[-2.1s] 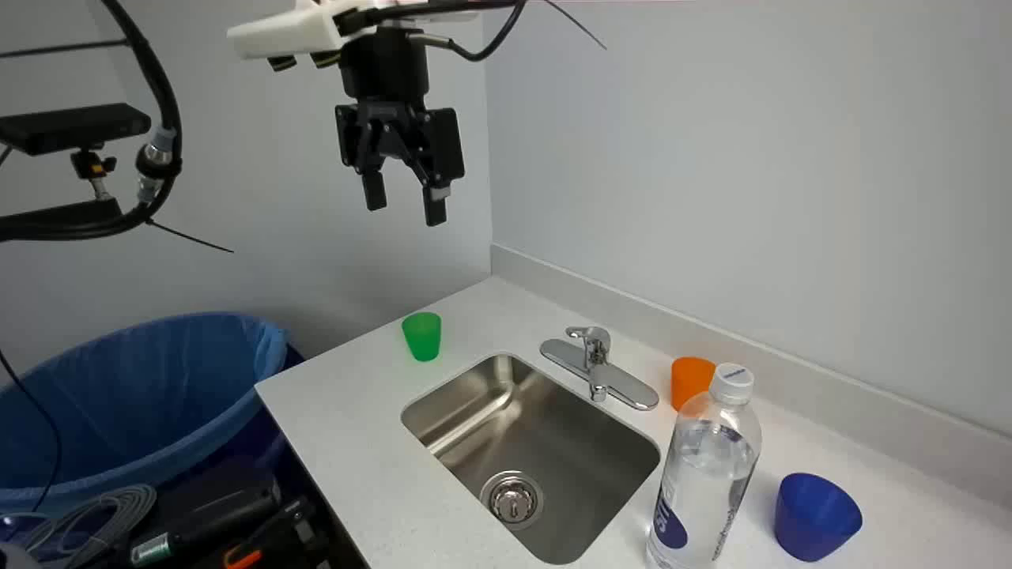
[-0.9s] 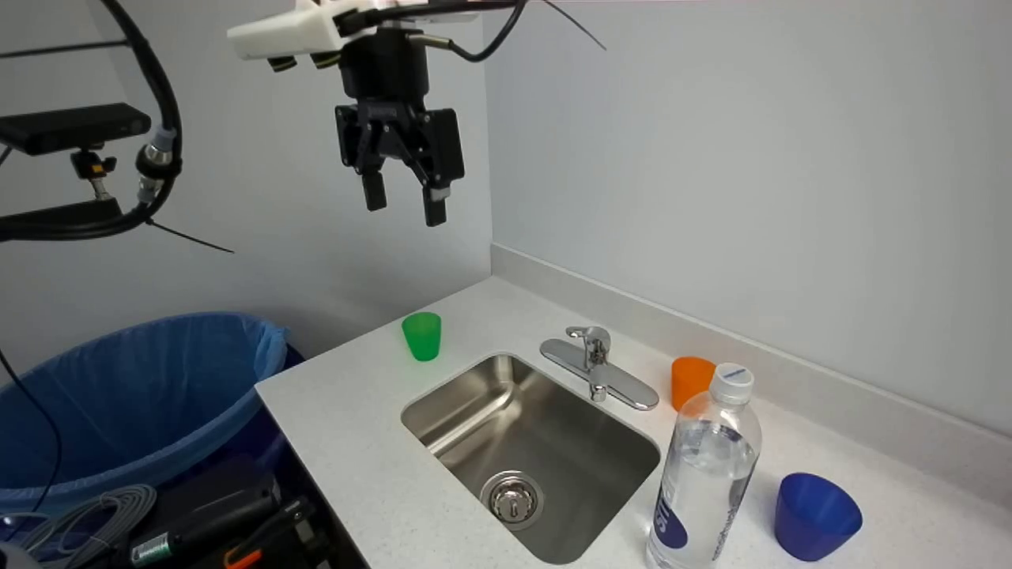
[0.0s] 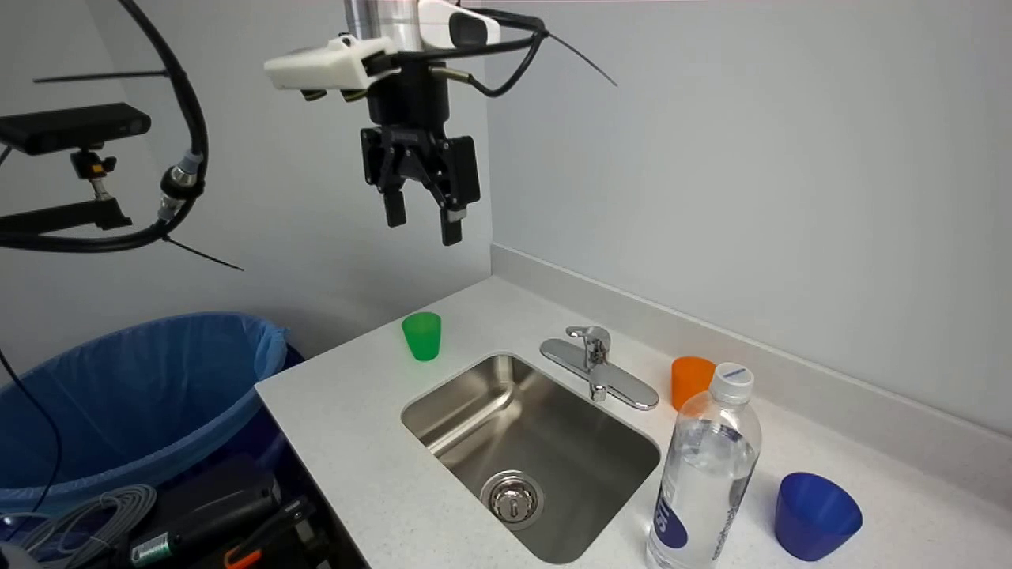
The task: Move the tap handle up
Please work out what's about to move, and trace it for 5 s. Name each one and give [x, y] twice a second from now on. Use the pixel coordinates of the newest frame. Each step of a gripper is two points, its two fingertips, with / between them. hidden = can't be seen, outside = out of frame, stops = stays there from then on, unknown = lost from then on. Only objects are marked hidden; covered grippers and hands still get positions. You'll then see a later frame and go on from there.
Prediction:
gripper: [453, 242]/[402, 227] [521, 284]/[473, 265] [532, 315]/[487, 297] [513, 312]/[472, 297] [513, 313]/[472, 297] [520, 328]/[481, 310] [556, 337]/[518, 319] [596, 343]/[557, 327] [606, 340]/[566, 324] [600, 340]/[564, 324] [587, 339]/[570, 331]

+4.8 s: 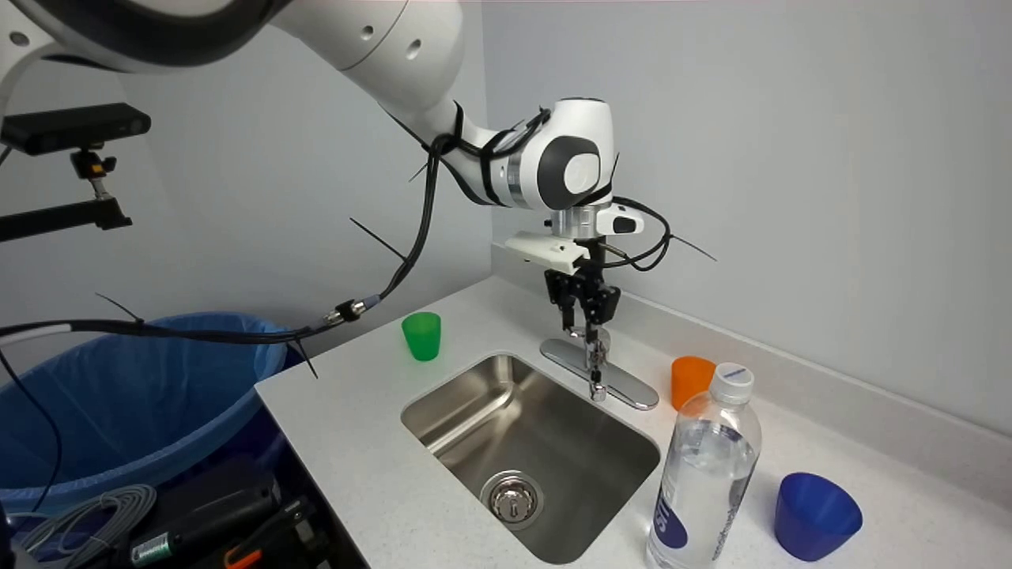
gripper: [592, 341]/[569, 330] [587, 339]/[570, 331] [587, 339]/[570, 331] [595, 338]/[570, 328] [606, 335]/[565, 319] [607, 335]/[565, 320] [609, 329]/[564, 315] [591, 327]/[549, 308] [578, 325]/[545, 305] [569, 324]/[557, 317] [567, 324]/[567, 324]

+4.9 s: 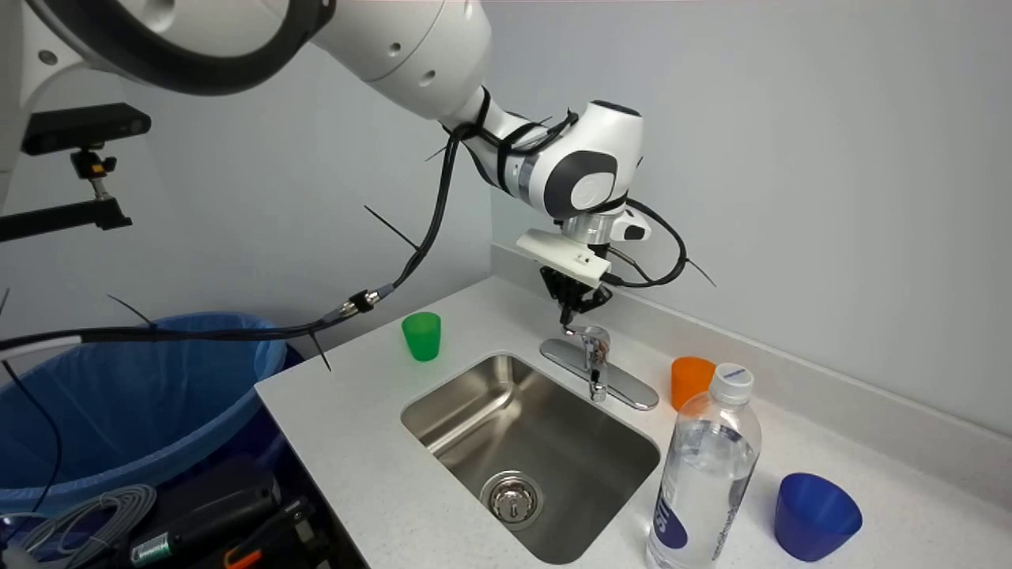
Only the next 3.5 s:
gripper: [567, 324]/[566, 323] [572, 323]/[572, 323] [575, 326]/[575, 326] [575, 335]/[574, 335] [581, 332]/[580, 332] [589, 322]/[589, 322] stops

